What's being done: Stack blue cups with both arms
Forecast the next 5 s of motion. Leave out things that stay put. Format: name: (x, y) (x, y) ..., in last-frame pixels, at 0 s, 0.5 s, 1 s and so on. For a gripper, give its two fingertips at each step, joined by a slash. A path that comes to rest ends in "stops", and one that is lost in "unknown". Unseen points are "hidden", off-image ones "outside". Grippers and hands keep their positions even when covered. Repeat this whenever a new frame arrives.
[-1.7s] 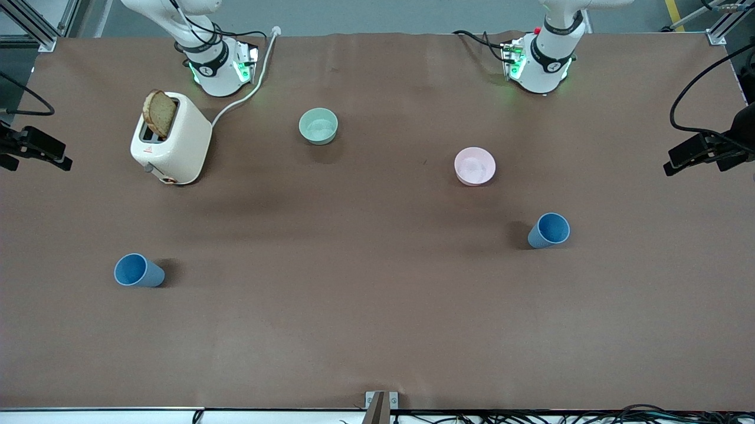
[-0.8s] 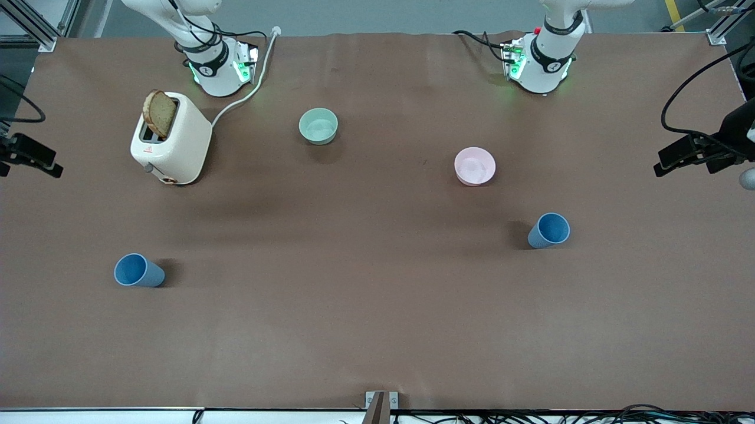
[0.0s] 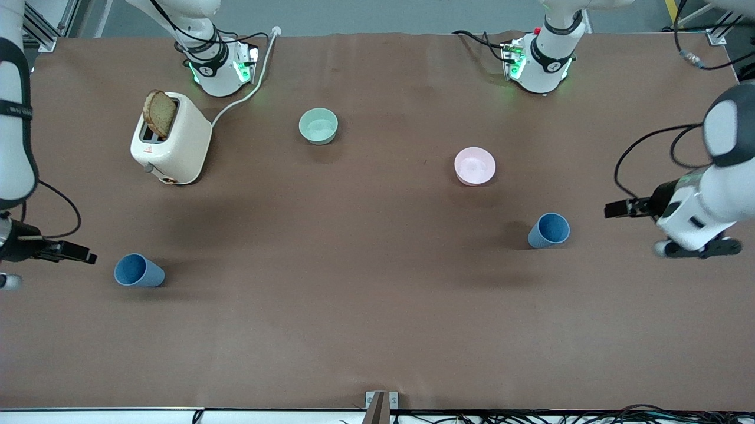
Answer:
blue cup: (139, 271) (140, 272) (140, 272) (140, 273) (124, 237) (108, 202) (93, 171) (85, 162) stops
blue cup: (549, 231) (549, 231) (549, 231) (549, 231) (543, 235) (538, 238) (533, 241) hidden hidden hidden hidden
robot's left gripper: (609, 213)/(651, 210) (569, 237)/(604, 236) (552, 233)/(585, 232) (549, 228)/(581, 227) (555, 228)/(571, 227) (565, 232)/(567, 232) (532, 239)/(535, 239) (436, 216)/(438, 217) (405, 219)/(406, 220) (396, 214)/(397, 215) (392, 211)/(397, 214)
robot's right gripper: (58, 258)/(92, 260) (94, 268)/(122, 271) (111, 269)/(129, 271) (122, 272)/(123, 272) (96, 271)/(98, 271) (82, 214)/(84, 214) (68, 163)/(71, 163) stops

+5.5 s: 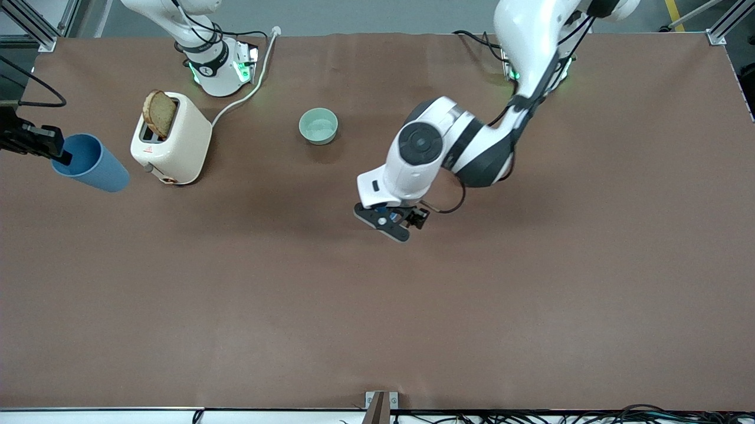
blue cup: (91, 163) (159, 176) (298, 188) (375, 188) (386, 189) (385, 197) (384, 203) stops
robot's left gripper: (378, 206)/(406, 223) (460, 219)/(502, 233) (569, 255)/(613, 259) (633, 251)/(682, 252) (687, 214)/(739, 211) (680, 207)/(732, 203) (669, 202)/(721, 199) (666, 192)/(716, 189) stops
robot's right gripper: (67, 160)/(69, 160) (140, 175)/(142, 175) (277, 185)/(279, 185) (357, 183)/(359, 184) (370, 184)/(371, 184) (369, 191)/(371, 192) (368, 196)/(371, 196) (359, 198)/(377, 201) (274, 203)/(307, 211) (151, 201)/(188, 208) (42, 172)/(87, 178)

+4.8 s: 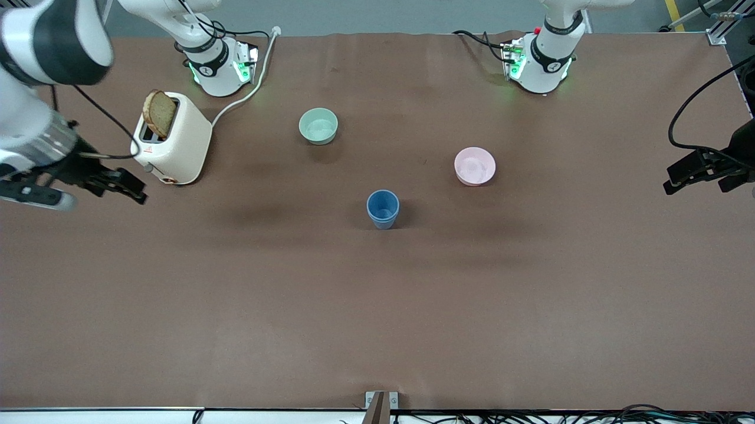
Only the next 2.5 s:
robot's right gripper: (102, 193)/(141, 200) outside/(48, 146) outside/(50, 131) outside/(51, 136) stops

